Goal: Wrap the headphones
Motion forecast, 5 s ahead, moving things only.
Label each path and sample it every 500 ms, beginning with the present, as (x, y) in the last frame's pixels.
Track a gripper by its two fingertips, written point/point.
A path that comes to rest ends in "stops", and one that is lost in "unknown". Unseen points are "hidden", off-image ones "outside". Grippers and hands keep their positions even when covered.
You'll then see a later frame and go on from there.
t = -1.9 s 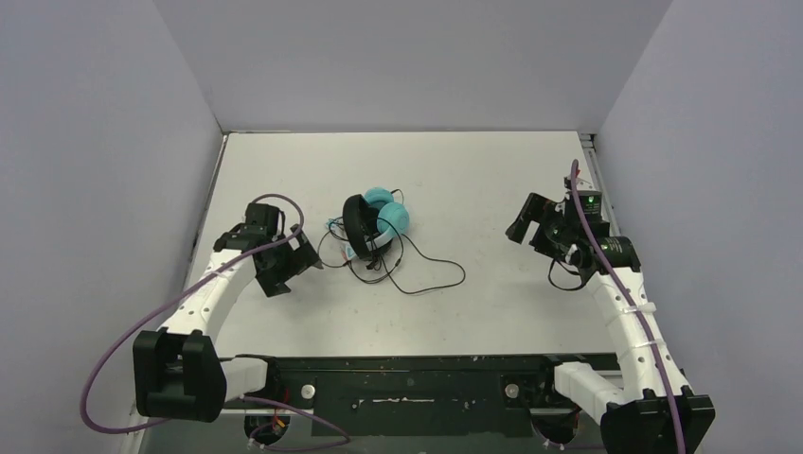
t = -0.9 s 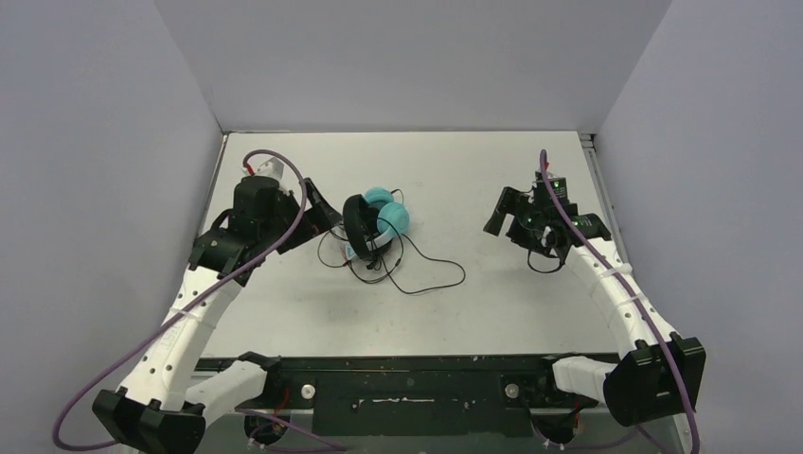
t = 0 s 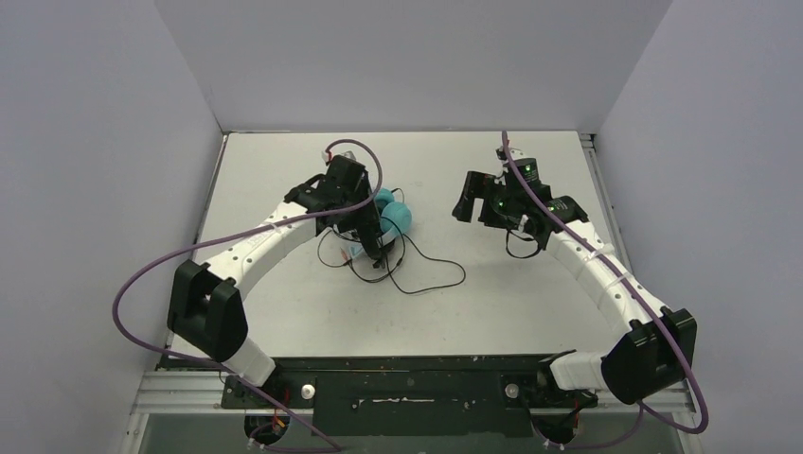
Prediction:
teal cat-ear headphones: (376, 221) (386, 222) (384, 221) (381, 219) (381, 219) (382, 219) (383, 219) (385, 219) (390, 218) (361, 208) (260, 172)
black headset: (369, 229) (395, 229) (403, 227) (403, 227) (403, 227) (403, 227) (403, 227) (407, 227) (423, 223) (471, 211) (550, 202)
robot's left gripper: (362, 224)/(377, 220) (402, 215)/(418, 206) (404, 222)/(419, 210) (347, 212)/(366, 194) (336, 235)/(351, 220) (346, 242)/(359, 228) (360, 240)/(372, 225) (364, 229)/(369, 223) (363, 229)/(368, 223) (329, 226)/(334, 220) (230, 192)/(237, 183)
robot's right gripper: (454, 213)/(489, 218) (438, 212)/(470, 211) (409, 215)/(439, 208) (402, 206)/(434, 204) (395, 213)/(424, 210) (402, 216)/(416, 214) (404, 217)/(416, 215) (407, 216)/(419, 214) (431, 208)/(442, 207) (472, 199)/(484, 201) (572, 180)/(584, 189)

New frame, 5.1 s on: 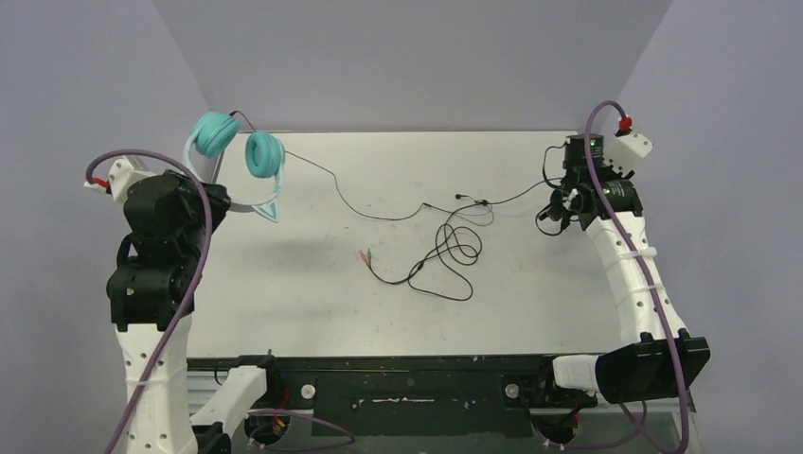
teal cat-ear headphones: (236, 163) (245, 143) (239, 123) (215, 113) (149, 109) (141, 126) (293, 147) (373, 230) (370, 282) (367, 293) (366, 293)
black headset: (567, 201) (543, 224) (486, 220) (485, 217) (486, 217) (552, 200) (564, 200) stops
robot's left gripper: (214, 196)/(221, 186) (217, 175)/(225, 167) (208, 152)/(217, 144) (186, 145)/(195, 136) (122, 144)/(135, 134) (67, 154)/(80, 142) (238, 146)/(246, 140) (337, 237)/(342, 232) (328, 287)/(337, 282) (302, 291)/(333, 279) (308, 298)/(338, 288)
robot's right gripper: (582, 182)/(594, 191) (534, 211)/(566, 227) (444, 217)/(483, 217) (419, 250)/(451, 243) (441, 246)/(456, 245) (538, 227)/(540, 228) (461, 209)/(491, 214) (444, 187)/(472, 186) (427, 239)/(459, 232) (422, 243)/(455, 235) (413, 246)/(446, 237)

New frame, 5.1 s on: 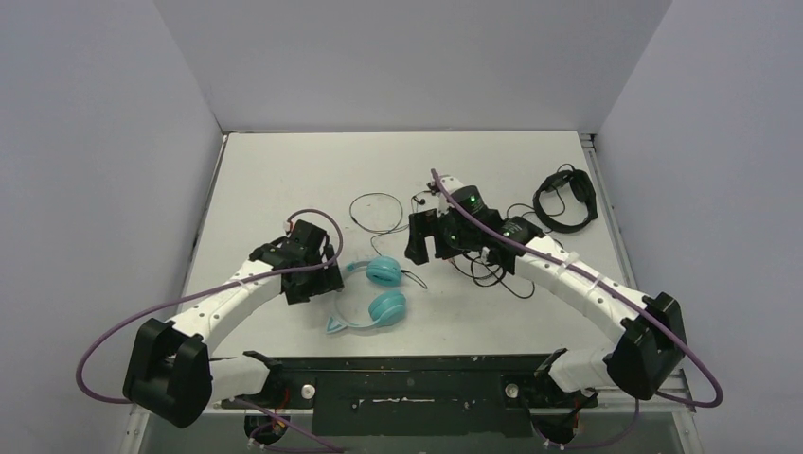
teal cat-ear headphones: (366, 293) (366, 293) (368, 293) (369, 293) (370, 293) (371, 293) (360, 278) (348, 250) (341, 196) (356, 149) (367, 134)
robot's left gripper: (309, 298)/(339, 289) (299, 294)/(336, 282) (308, 288)/(337, 280) (317, 289)/(343, 284) (325, 294)/(346, 291) (331, 296)/(338, 295) (327, 288)/(330, 288) (300, 270)/(304, 268) (281, 213)/(285, 211) (318, 175)/(321, 172) (339, 170)/(342, 167)
robot's right gripper: (406, 254)/(438, 244) (400, 274)/(418, 268) (405, 274)/(414, 271) (410, 275)/(414, 273) (411, 275)/(415, 274) (413, 277)/(416, 276) (413, 267)/(428, 261) (411, 236)/(438, 226) (424, 207)/(459, 193) (407, 219)/(431, 189) (390, 218)/(399, 203)

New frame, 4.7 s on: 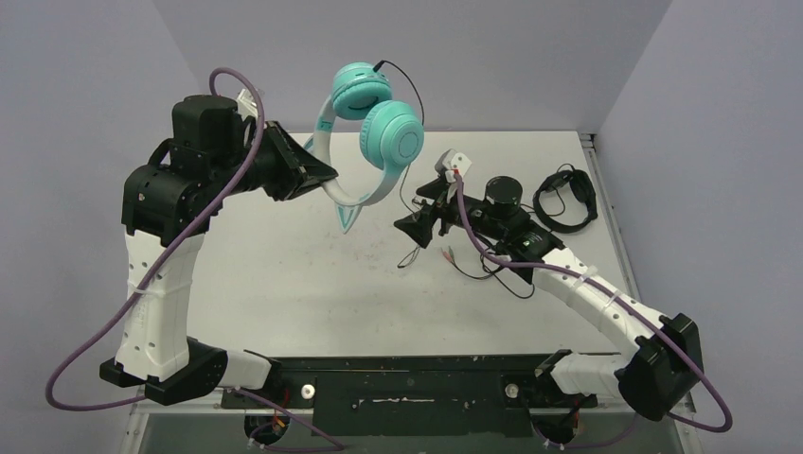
teal cat-ear headphones: (369, 140) (365, 128) (346, 133) (333, 171) (345, 213) (334, 202) (346, 168) (355, 147) (356, 131) (349, 142) (361, 192)
robot's left gripper: (332, 175)/(335, 172) (343, 162)/(345, 159) (319, 174)/(322, 171) (288, 194)/(292, 192) (299, 217)/(304, 217) (291, 216)/(296, 215) (333, 190)/(335, 187) (360, 180)/(361, 176) (356, 166)/(356, 163) (322, 164)/(324, 161) (325, 197)/(329, 197)
robot's right gripper: (395, 222)/(415, 191) (379, 225)/(380, 224) (365, 270)/(366, 268) (366, 249)/(368, 247) (378, 223)/(380, 221) (403, 240)/(405, 238) (412, 259)/(414, 257) (390, 261)/(391, 259) (383, 286)/(384, 285) (395, 285)/(396, 283) (398, 249)/(399, 247)

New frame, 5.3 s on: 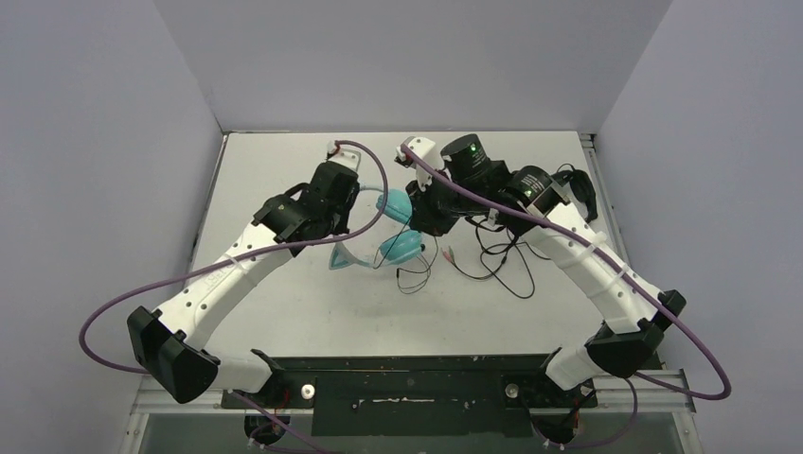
teal cat-ear headphones: (379, 231) (383, 255) (387, 268) (404, 242) (408, 202) (409, 178) (409, 166) (412, 156) (414, 159) (387, 159) (351, 152)
robot's left gripper: (334, 216)/(338, 217) (346, 234)/(349, 236) (354, 249)/(357, 251) (366, 233)/(370, 234) (368, 204)/(371, 203) (368, 186)/(371, 185) (370, 179)/(374, 177) (375, 174)/(378, 172) (373, 175)/(377, 173) (342, 174)/(346, 172) (305, 168)/(309, 166)
robot's right gripper: (411, 226)/(412, 224) (418, 220)/(420, 218) (425, 212)/(429, 209) (418, 230)/(422, 227) (401, 231)/(411, 220) (406, 233)/(421, 218) (398, 237)/(413, 216) (385, 233)/(396, 216) (395, 223)/(395, 222) (416, 248)/(417, 247) (425, 259)/(426, 258)

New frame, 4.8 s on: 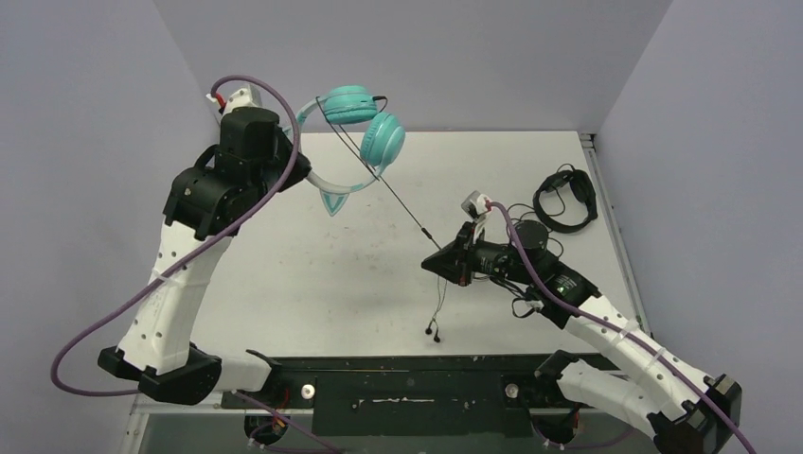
teal cat-ear headphones: (348, 145) (359, 167) (373, 205) (390, 241) (395, 257) (394, 266) (382, 263) (383, 265) (399, 269) (405, 253) (406, 236)
robot's left gripper: (302, 162)/(307, 160) (315, 174)/(319, 173) (328, 202)/(332, 202) (354, 224)/(357, 226) (368, 234)/(371, 236) (367, 245)/(370, 248) (349, 241)/(353, 243) (351, 241)/(354, 243) (373, 248)/(376, 250) (371, 242)/(375, 244) (364, 233)/(368, 233)
robot's right gripper: (422, 263)/(423, 262) (415, 237)/(416, 236) (407, 229)/(408, 227) (415, 222)/(416, 221) (417, 218)/(419, 216) (425, 227)/(428, 225) (425, 232)/(426, 231) (429, 236)/(430, 235) (422, 228)/(426, 225) (443, 213)/(456, 208) (445, 244)/(467, 227)

